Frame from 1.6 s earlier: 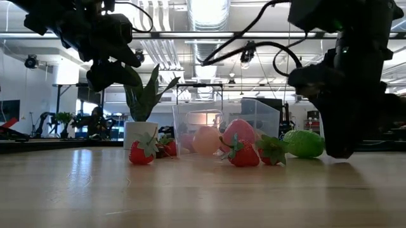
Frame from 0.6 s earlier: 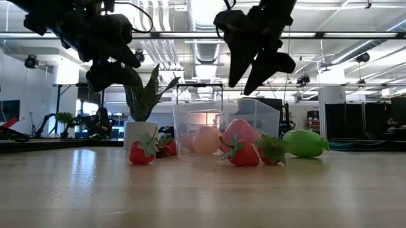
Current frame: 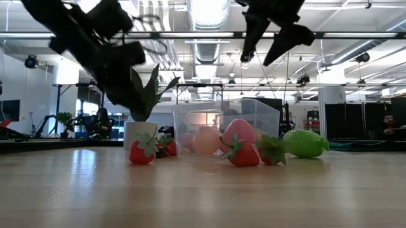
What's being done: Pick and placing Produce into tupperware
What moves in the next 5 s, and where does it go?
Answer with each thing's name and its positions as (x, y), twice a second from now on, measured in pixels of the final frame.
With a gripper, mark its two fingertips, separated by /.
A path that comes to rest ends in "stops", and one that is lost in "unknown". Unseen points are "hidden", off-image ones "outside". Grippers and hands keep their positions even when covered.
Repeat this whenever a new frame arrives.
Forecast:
robot's left gripper: (146, 114)/(145, 110) (159, 140)/(156, 142) (160, 142)/(155, 146) (162, 141)/(158, 144) (162, 142)/(159, 144) (164, 146)/(161, 148) (162, 150)/(160, 152) (162, 147)/(160, 148) (193, 70)/(192, 69) (231, 99)/(232, 95) (225, 94)/(228, 84)
robot's right gripper: (246, 56)/(265, 65) (258, 57)/(277, 64) (260, 59)/(280, 66) (260, 59)/(280, 66) (260, 59)/(280, 66) (261, 59)/(280, 66) (261, 60)/(281, 67) (261, 60)/(281, 67) (262, 61)/(282, 68) (288, 48)/(308, 54) (313, 41)/(333, 47)

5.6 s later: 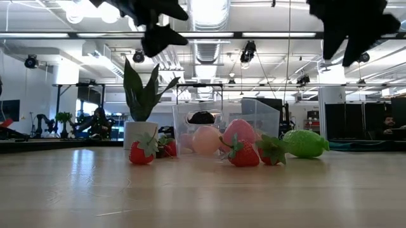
green lime: (305, 144) (305, 144) (305, 144) (305, 144) (305, 144) (306, 144) (306, 144) (282, 110) (251, 69) hidden hidden
clear plastic container: (226, 129) (226, 129) (226, 129) (226, 129) (226, 129) (226, 129) (226, 129) (222, 129) (218, 130) stops
robot's left gripper: (187, 42)/(187, 21) (144, 62)/(145, 39) (142, 61)/(142, 39) (142, 61)/(143, 39) (143, 60)/(144, 37) (144, 61)/(145, 39) (145, 61)/(146, 38) (144, 64)/(146, 43) (145, 65)/(147, 44) (146, 65)/(148, 44) (150, 67)/(151, 44)
robot's right gripper: (327, 61)/(345, 67) (305, 90)/(324, 102) (299, 119)/(322, 119) (293, 132)/(314, 132) (290, 144)/(309, 143) (290, 155)/(307, 152) (294, 156)/(308, 154) (282, 123)/(295, 129) (244, 59)/(257, 74) (232, 87)/(249, 98) (248, 67)/(263, 78)

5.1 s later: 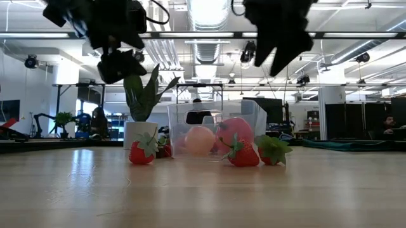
strawberry with pale leaves: (143, 151) (143, 151) (150, 151) (153, 151) (153, 151) (157, 147) (174, 127) (190, 107) (196, 145) stops
robot's left gripper: (143, 72)/(141, 49) (132, 128)/(120, 116) (149, 141)/(143, 140) (159, 146)/(154, 146) (158, 149)/(152, 151) (157, 151)/(153, 154) (162, 75)/(157, 70) (200, 94)/(199, 90) (189, 81)/(190, 67) (140, 45)/(142, 27) (118, 57)/(119, 42)
robot's right gripper: (258, 66)/(272, 75) (294, 64)/(307, 71) (296, 53)/(312, 63) (298, 56)/(313, 63) (300, 57)/(315, 64) (300, 58)/(315, 64) (301, 58)/(317, 64) (307, 60)/(325, 65) (312, 58)/(329, 63) (304, 66)/(309, 89) (290, 138)/(295, 140)

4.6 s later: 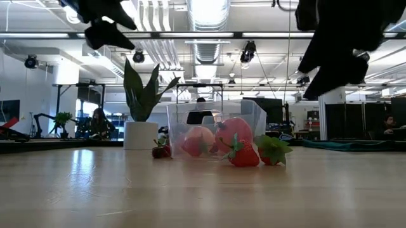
strawberry with pale leaves: (195, 146) (195, 146) (195, 146) (195, 146) (195, 146) (195, 146) (194, 146) (190, 145) (185, 145) stops
large pink fruit: (234, 136) (234, 136) (234, 136) (234, 136) (234, 136) (234, 136) (233, 136) (229, 136) (225, 137) stops
robot's left gripper: (134, 46)/(136, 29) (117, 57)/(117, 42) (118, 59)/(115, 47) (118, 59)/(115, 47) (118, 62)/(117, 50) (121, 63)/(120, 52) (122, 68)/(120, 58) (124, 66)/(123, 55) (128, 64)/(127, 52) (128, 73)/(127, 63) (141, 118)/(129, 117)
robot's right gripper: (300, 75)/(305, 99) (278, 134)/(284, 134) (258, 156)/(264, 148) (266, 165)/(275, 156) (265, 164)/(272, 157) (266, 163)/(270, 157) (261, 158)/(264, 154) (258, 105)/(263, 108) (212, 84)/(221, 93) (236, 72)/(242, 85) (284, 92)/(292, 98)

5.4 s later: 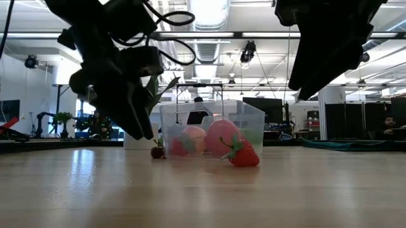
strawberry with pale leaves: (183, 145) (187, 145) (187, 145) (187, 145) (187, 145) (187, 145) (187, 145) (187, 145) (188, 145) (191, 145) (194, 145)
small dark berry: (157, 151) (160, 152) (161, 152) (159, 151) (159, 151) (159, 151) (159, 151) (159, 148) (166, 144) (186, 141) (205, 139)
pale orange peach: (193, 140) (197, 140) (197, 140) (197, 140) (197, 140) (197, 140) (197, 140) (197, 140) (198, 140) (200, 140) (203, 140)
large pink fruit: (223, 137) (228, 137) (228, 137) (228, 137) (228, 137) (228, 137) (228, 137) (228, 137) (230, 137) (232, 137) (235, 136)
robot's left gripper: (150, 138)/(140, 139) (161, 151)/(155, 153) (162, 147)/(158, 150) (164, 129)/(161, 129) (156, 148)/(152, 151) (159, 155)/(155, 159) (161, 154)/(158, 157) (160, 155)/(159, 156) (164, 119)/(163, 119) (196, 65)/(195, 62) (211, 86)/(212, 79)
robot's right gripper: (292, 90)/(301, 98) (296, 91)/(305, 99) (297, 93)/(305, 100) (300, 98)/(308, 104) (301, 101)/(310, 107) (301, 101)/(310, 107) (300, 101)/(309, 107) (298, 100)/(308, 106) (298, 101)/(308, 106) (301, 104)/(310, 108) (304, 103)/(314, 111)

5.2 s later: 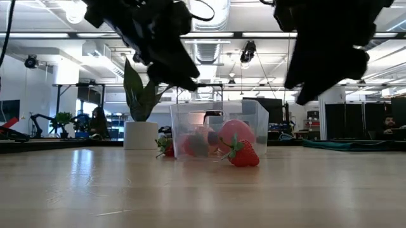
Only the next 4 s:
robot's left gripper: (195, 88)/(198, 76) (128, 91)/(119, 84) (105, 95)/(94, 91) (103, 95)/(93, 91) (102, 98)/(89, 92) (101, 101)/(88, 96) stops
robot's right gripper: (289, 89)/(300, 103) (262, 85)/(282, 108) (242, 117)/(270, 125) (225, 127)/(258, 131) (213, 125)/(249, 132) (216, 132)/(254, 137) (224, 145)/(265, 147) (223, 152)/(260, 153) (228, 155)/(258, 156)

